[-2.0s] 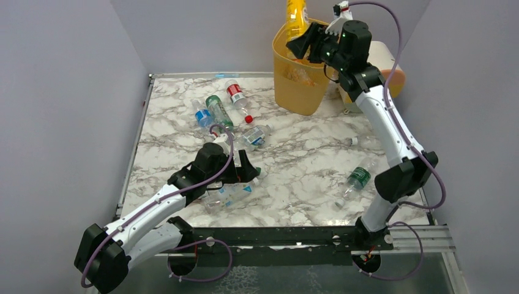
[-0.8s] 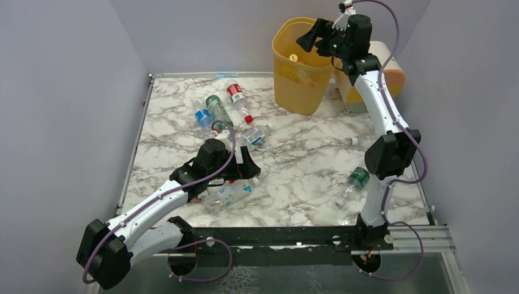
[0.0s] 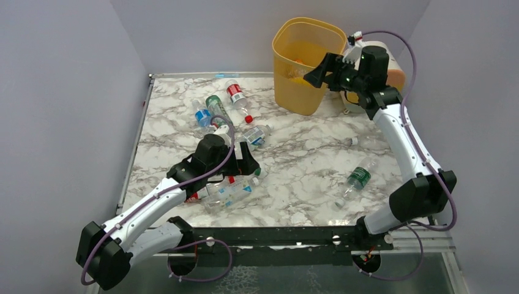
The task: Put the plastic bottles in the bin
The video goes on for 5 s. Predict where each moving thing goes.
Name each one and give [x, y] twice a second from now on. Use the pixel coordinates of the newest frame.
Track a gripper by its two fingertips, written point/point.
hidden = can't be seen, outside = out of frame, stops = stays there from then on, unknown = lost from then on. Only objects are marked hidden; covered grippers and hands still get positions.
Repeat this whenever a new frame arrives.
clear bottle with dark green label: [354, 186] [354, 186] [354, 186] [354, 186] [351, 188] [348, 186] [338, 178] [329, 151] [311, 105] [309, 76] [311, 52]
right gripper: [303, 77]/[328, 54] [323, 115]/[338, 89] [335, 140]/[364, 162] [336, 158]/[363, 176] [337, 172]/[359, 188] [335, 179]/[353, 196] [324, 176]/[343, 190] [310, 163]/[326, 170] [294, 122]/[309, 130] [293, 90]/[308, 99] [296, 61]/[311, 72]

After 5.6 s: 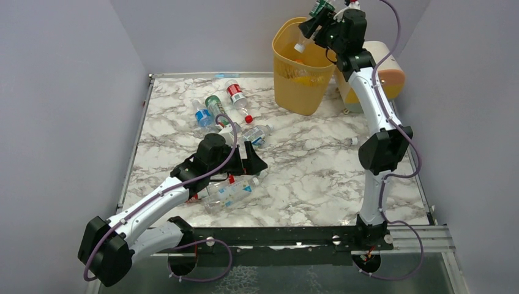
clear bottle with dark green label: [314, 24] [297, 48] [309, 67] stops
left gripper: [268, 166]/[248, 141] [268, 166]/[248, 141] [267, 168]/[247, 143] [264, 173]/[243, 148] [267, 174]/[246, 149] [270, 176]/[250, 150] [273, 177]/[255, 149] stops
right gripper: [299, 27]/[314, 39] [297, 29]/[322, 8] [312, 36]/[340, 15] [324, 80]/[350, 63] [328, 106]/[356, 110] [332, 132]/[361, 157] [334, 135]/[363, 161] [355, 130]/[378, 159] [361, 126]/[379, 155] [362, 123]/[378, 151] [361, 123]/[375, 151]

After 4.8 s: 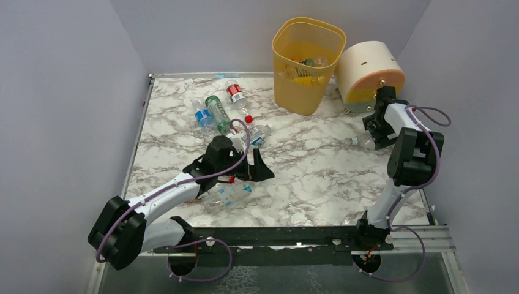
unlabelled clear bottle with white cap: [369, 141] [370, 143] [366, 149] [347, 140] [334, 100] [323, 51] [313, 27] [308, 35] [311, 63] stops
left gripper: [274, 175]/[257, 148] [273, 175]/[255, 148] [271, 176]/[252, 149] [269, 173]/[249, 147] [268, 172]/[247, 146] [266, 171]/[246, 146] [265, 171]/[246, 146] [264, 172]/[246, 146] [264, 171]/[245, 145] [258, 171]/[240, 145] [251, 177]/[243, 149]
right gripper: [363, 122]/[377, 149] [360, 127]/[372, 153] [356, 140]/[367, 161] [331, 137]/[347, 150] [317, 100]/[335, 112] [306, 55]/[324, 67] [298, 30]/[314, 43] [293, 27]/[309, 29] [294, 31]/[321, 11] [302, 58]/[324, 62] [302, 92]/[321, 104]

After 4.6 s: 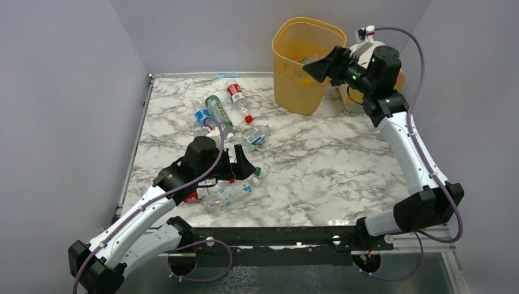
clear bottle with blue and white label: [231, 194] [231, 195] [231, 201] [230, 206] [230, 208] [231, 208] [235, 207] [239, 206] [244, 198] [250, 183] [255, 172]
left gripper: [255, 171]/[238, 145] [250, 180]/[245, 151] [254, 194]/[260, 165] [257, 199]/[267, 171] [258, 199]/[267, 174] [260, 202]/[270, 177] [259, 198]/[269, 183] [258, 194]/[268, 190] [259, 185]/[269, 187] [262, 170]/[272, 172] [266, 159]/[274, 156]
right gripper: [303, 68]/[323, 80] [302, 101]/[321, 113] [300, 118]/[319, 127] [301, 121]/[319, 130] [300, 125]/[319, 134] [300, 126]/[319, 135] [300, 128]/[318, 136] [299, 129]/[318, 137] [300, 131]/[318, 138] [301, 133]/[319, 140] [297, 141]/[316, 149]

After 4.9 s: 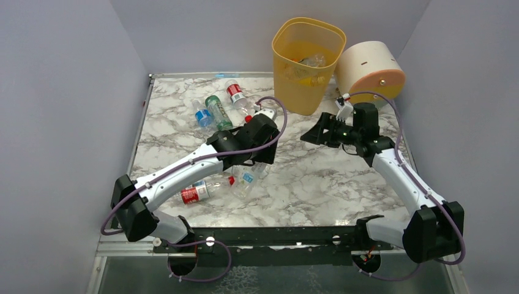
clear bottle with blue and white label: [253, 175] [261, 163] [269, 152] [274, 144] [278, 137] [278, 136] [279, 129] [274, 100] [291, 41] [300, 31] [305, 34]
left gripper: [263, 162]/[273, 163] [274, 147]/[274, 133] [286, 132]/[276, 104] [288, 126]/[270, 98] [289, 123]/[266, 96] [289, 122]/[266, 95] [276, 115]/[252, 89] [255, 116]/[229, 93] [250, 134]/[229, 110] [246, 144]/[225, 120] [242, 151]/[219, 128]
right gripper: [300, 138]/[319, 145] [289, 151]/[307, 160] [277, 164]/[296, 176] [273, 166]/[292, 179] [268, 166]/[286, 179] [266, 163]/[284, 175] [266, 156]/[284, 168] [259, 128]/[277, 142] [273, 65]/[287, 80] [285, 42]/[298, 56] [296, 32]/[308, 44]

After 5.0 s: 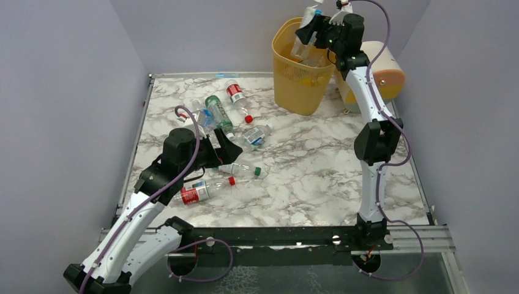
clear bottle with green cap and green-white label: [234, 166] [234, 166] [234, 166] [234, 166] [234, 165] [234, 164] [234, 163] [233, 159] [231, 145] [246, 106] [289, 47]
left gripper: [242, 151]/[219, 128] [241, 154]/[219, 131] [239, 157]/[217, 133] [236, 162]/[213, 138] [232, 167]/[206, 145] [231, 167]/[205, 145] [229, 167]/[205, 145] [230, 167]/[204, 145] [229, 164]/[200, 144] [227, 162]/[194, 143] [226, 162]/[192, 144]
right gripper: [295, 32]/[307, 44] [303, 41]/[316, 55] [280, 95]/[296, 106] [253, 147]/[270, 155] [240, 160]/[255, 170] [231, 159]/[244, 178] [227, 158]/[241, 177] [225, 154]/[240, 173] [228, 144]/[242, 162] [244, 114]/[257, 129] [282, 56]/[294, 71]

